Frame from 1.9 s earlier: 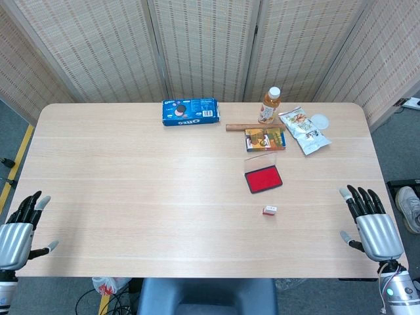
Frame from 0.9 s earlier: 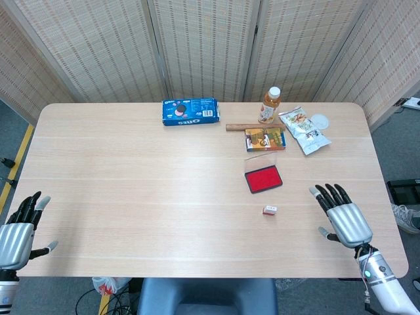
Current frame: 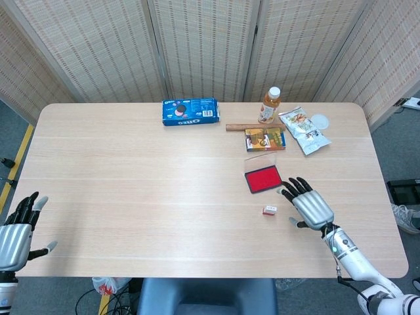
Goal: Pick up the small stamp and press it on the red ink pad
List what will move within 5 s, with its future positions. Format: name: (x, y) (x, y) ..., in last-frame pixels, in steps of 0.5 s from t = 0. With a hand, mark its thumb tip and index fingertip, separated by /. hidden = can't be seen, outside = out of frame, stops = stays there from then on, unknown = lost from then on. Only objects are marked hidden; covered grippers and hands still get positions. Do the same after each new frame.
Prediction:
small white and red stamp: (270, 211) (270, 211) (270, 211) (265, 203) (259, 199) (257, 198) (257, 198) (257, 198) (258, 199) (257, 193) (263, 185)
left robot hand: (56, 242)/(47, 198) (54, 243)/(43, 198) (53, 244)/(42, 199) (51, 246)/(38, 201) (49, 246)/(36, 201) (51, 244)/(39, 199) (50, 243)/(38, 198) (50, 243)/(37, 198) (49, 243)/(36, 199) (50, 244)/(37, 199) (52, 244)/(40, 198)
right robot hand: (290, 219)/(278, 191) (277, 217)/(264, 190) (275, 213)/(262, 187) (269, 203)/(256, 179) (262, 196)/(246, 172) (267, 201)/(252, 173) (271, 206)/(257, 179) (262, 206)/(251, 183) (261, 205)/(252, 185) (260, 199)/(254, 181) (266, 191)/(262, 173)

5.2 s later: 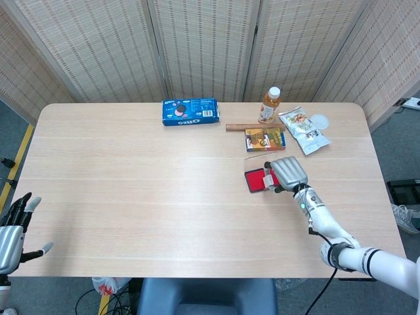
small white and red stamp: (268, 181) (269, 174) (266, 173) (265, 175) (264, 176) (262, 178) (268, 198) (270, 203) (270, 204) stops
right robot hand: (270, 188)/(266, 171) (270, 180)/(267, 165) (268, 179)/(264, 164) (267, 181)/(263, 166) (265, 182)/(262, 167) (264, 184)/(260, 169) (272, 203)/(266, 188) (272, 209)/(266, 193) (273, 209)/(266, 194) (276, 211)/(265, 189) (281, 212)/(265, 180)

